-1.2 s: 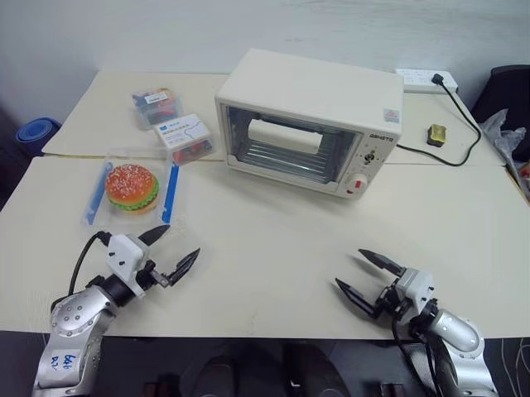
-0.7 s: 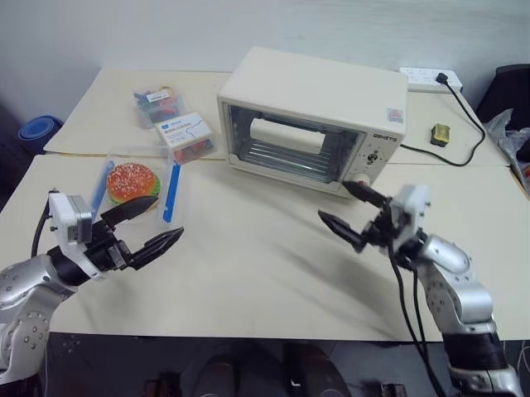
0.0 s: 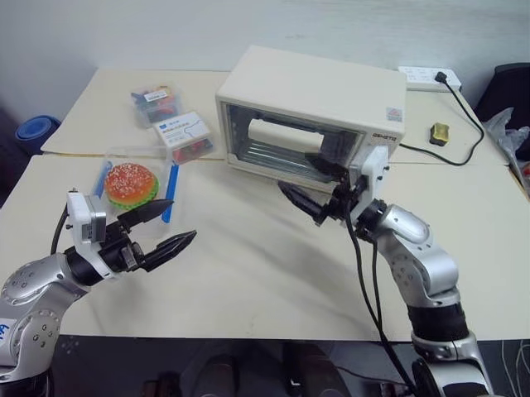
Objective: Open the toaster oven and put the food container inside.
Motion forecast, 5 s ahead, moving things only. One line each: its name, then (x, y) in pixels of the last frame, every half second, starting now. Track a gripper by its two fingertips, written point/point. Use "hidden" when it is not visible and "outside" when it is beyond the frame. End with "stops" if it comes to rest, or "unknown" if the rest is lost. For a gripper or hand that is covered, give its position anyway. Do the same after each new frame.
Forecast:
glass toaster oven door with white handle: (288, 145) (287, 148) (283, 159) (279, 172) (280, 188) (279, 196) (278, 205) (275, 209) stops
clear food container with blue clips and burger: (132, 190) (132, 190) (132, 190) (132, 190) (133, 190) (138, 189) (143, 187) (142, 188) (134, 190) (131, 186) (165, 181)
left gripper: (174, 201)/(197, 232) (178, 195)/(201, 226) (172, 173)/(191, 196) (186, 141)/(195, 150) (210, 162)/(215, 165) (144, 208)/(162, 207) (77, 254)/(108, 249) (79, 245)/(104, 239) (113, 219)/(119, 222) (87, 194)/(89, 199) (114, 168)/(116, 173)
right gripper: (305, 155)/(277, 182) (314, 162)/(286, 187) (307, 176)/(281, 207) (304, 199)/(284, 238) (318, 220)/(302, 259) (320, 209)/(306, 254) (321, 199)/(310, 248) (320, 196)/(311, 248) (326, 207)/(317, 258) (329, 210)/(319, 259) (335, 212)/(323, 259)

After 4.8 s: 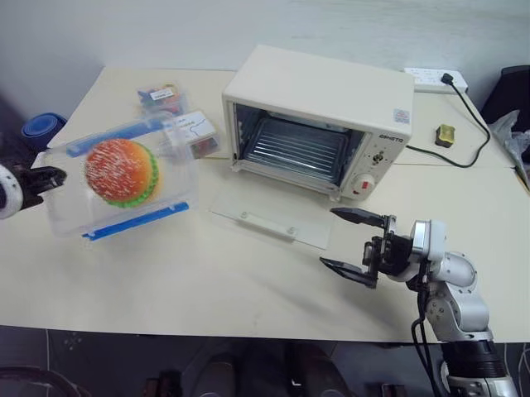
glass toaster oven door with white handle: (272, 210) (272, 210) (276, 210) (265, 206) (282, 212) (272, 208) (271, 208) (270, 207) (270, 207) (287, 147) (290, 141)
clear food container with blue clips and burger: (121, 176) (232, 189) (272, 183) (263, 188) (282, 187) (294, 158) (293, 151) (293, 144) stops
left gripper: (65, 171)/(66, 176) (189, 163)/(190, 168) (233, 148)/(234, 154) (203, 136)/(205, 141) (229, 203)/(231, 207) (246, 161)/(248, 165) (218, 187)/(221, 208) (191, 213)/(193, 252) (174, 210)/(181, 251) (150, 203)/(172, 235) (142, 234)/(164, 267)
right gripper: (330, 210)/(320, 258) (343, 216)/(328, 261) (345, 206)/(322, 251) (329, 222)/(314, 257) (280, 235)/(279, 237) (281, 197)/(280, 199) (309, 210)/(308, 213) (337, 224)/(336, 226) (320, 232)/(320, 234) (334, 181)/(329, 196) (344, 198)/(336, 229)

